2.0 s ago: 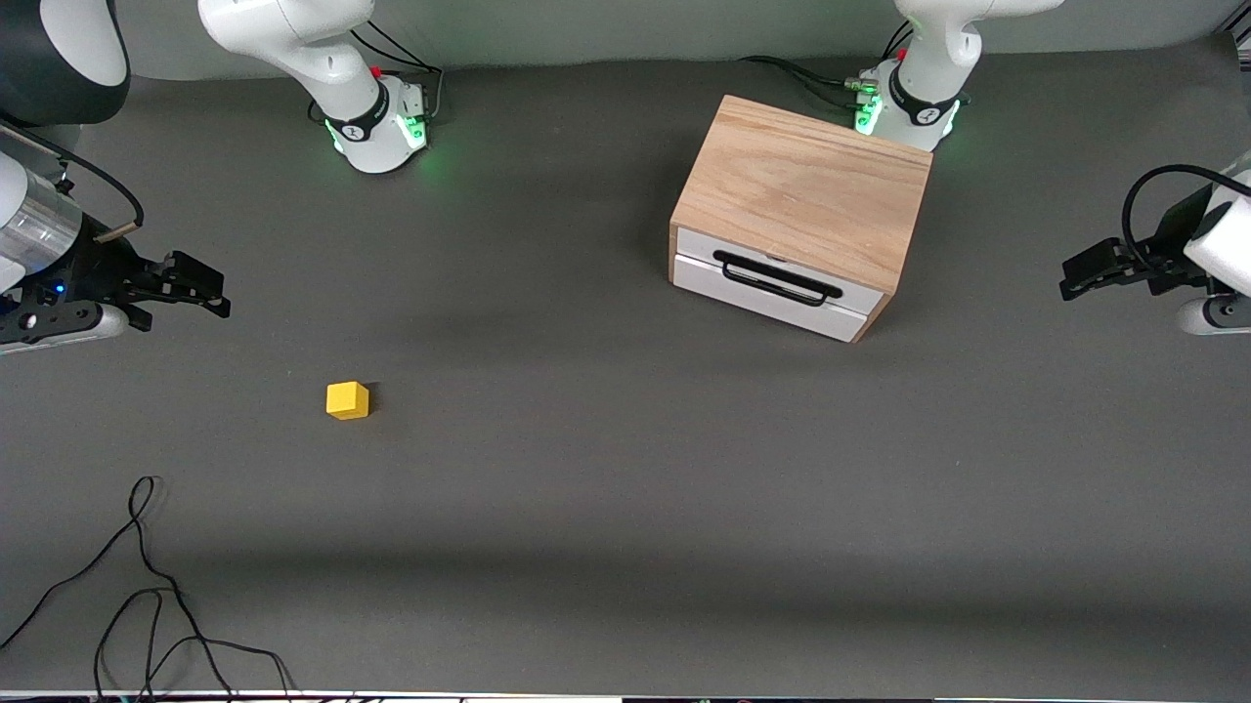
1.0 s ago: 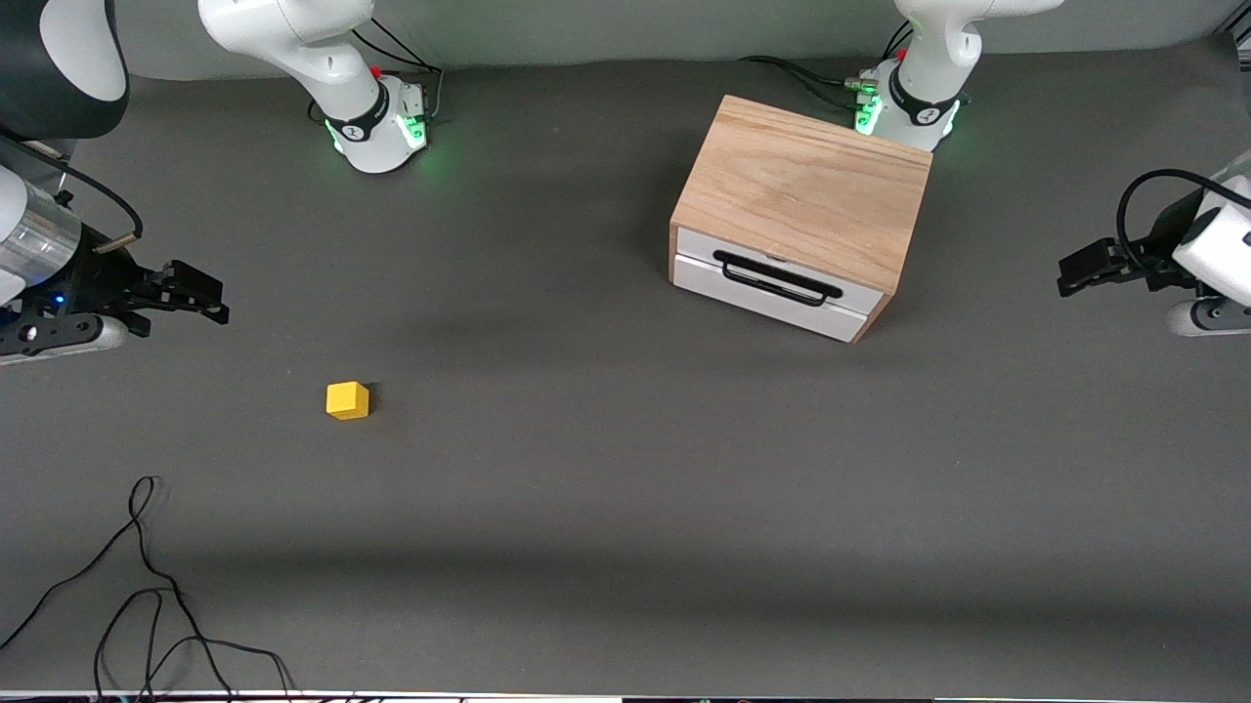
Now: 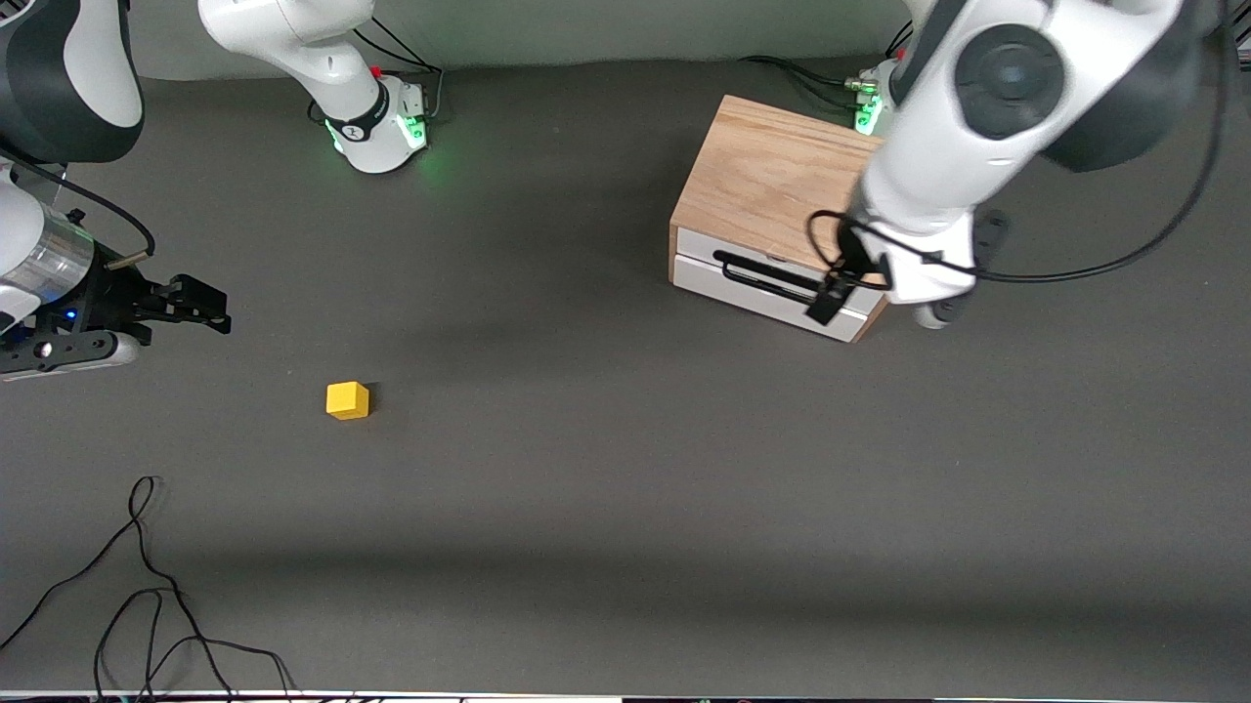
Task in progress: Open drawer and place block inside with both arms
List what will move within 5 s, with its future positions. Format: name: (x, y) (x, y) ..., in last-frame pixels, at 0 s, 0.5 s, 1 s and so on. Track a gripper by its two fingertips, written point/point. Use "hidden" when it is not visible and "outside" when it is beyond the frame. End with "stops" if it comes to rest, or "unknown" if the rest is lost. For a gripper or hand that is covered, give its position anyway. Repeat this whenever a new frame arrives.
white-fronted wooden drawer: (790, 250) (790, 250) (790, 250) (790, 250) (790, 250) (790, 250) (789, 250) (787, 255) (781, 270) (770, 296) (763, 308)
robot's left gripper: (816, 310)/(852, 251) (751, 290)/(779, 228) (750, 281)/(777, 221) (748, 312)/(773, 257) (754, 333)/(778, 281) (754, 335)/(778, 285) (754, 336)/(777, 287) (750, 343)/(773, 294) (740, 367)/(763, 317) (727, 400)/(751, 350) (720, 416)/(744, 366)
robot's right gripper: (153, 337)/(226, 327) (151, 340)/(225, 329) (162, 350)/(235, 339) (176, 357)/(246, 347) (180, 357)/(250, 347) (185, 359)/(255, 349) (187, 362)/(256, 351) (196, 372)/(264, 362) (197, 380)/(265, 370) (245, 409)/(306, 400) (283, 411)/(338, 404)

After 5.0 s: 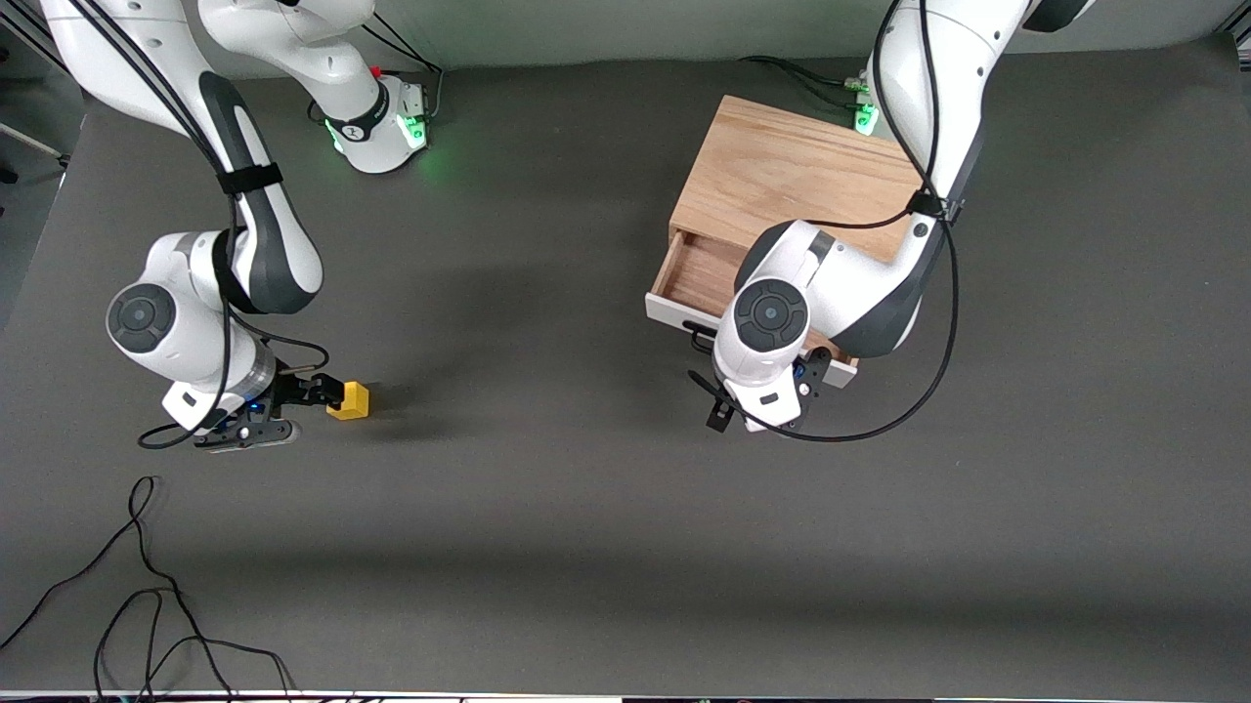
yellow block: (348, 400) (348, 400) (348, 400) (348, 400) (377, 387) (407, 373) (519, 346) (648, 317) (728, 303) (729, 313) (727, 316)
robot's left gripper: (721, 414)/(745, 364) (704, 442)/(728, 392) (710, 474)/(735, 422) (859, 442)/(908, 393) (1046, 355)/(1118, 328) (1074, 313)/(1151, 301) (1063, 322)/(1142, 311) (1074, 313)/(1155, 308) (1062, 314)/(1142, 311) stops
robot's right gripper: (279, 412)/(335, 404) (296, 414)/(348, 407) (308, 407)/(357, 402) (329, 405)/(358, 401) (333, 404)/(361, 400) (368, 382)/(400, 384) (549, 309)/(585, 320) (679, 297)/(713, 307) (703, 308)/(734, 318) (705, 303)/(749, 321) (686, 292)/(743, 312)

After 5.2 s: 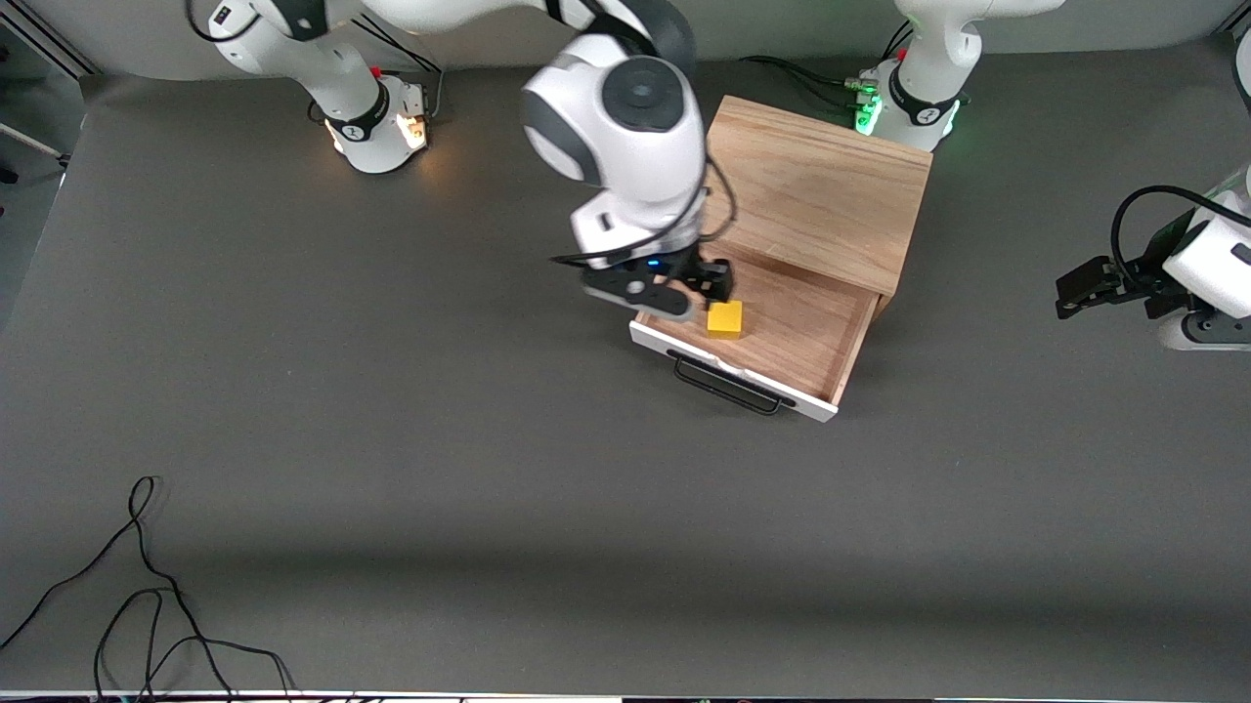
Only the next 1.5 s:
robot's right gripper: (644, 285)/(705, 305) (422, 324)/(491, 339) (191, 328)/(257, 335) (174, 324)/(241, 320)

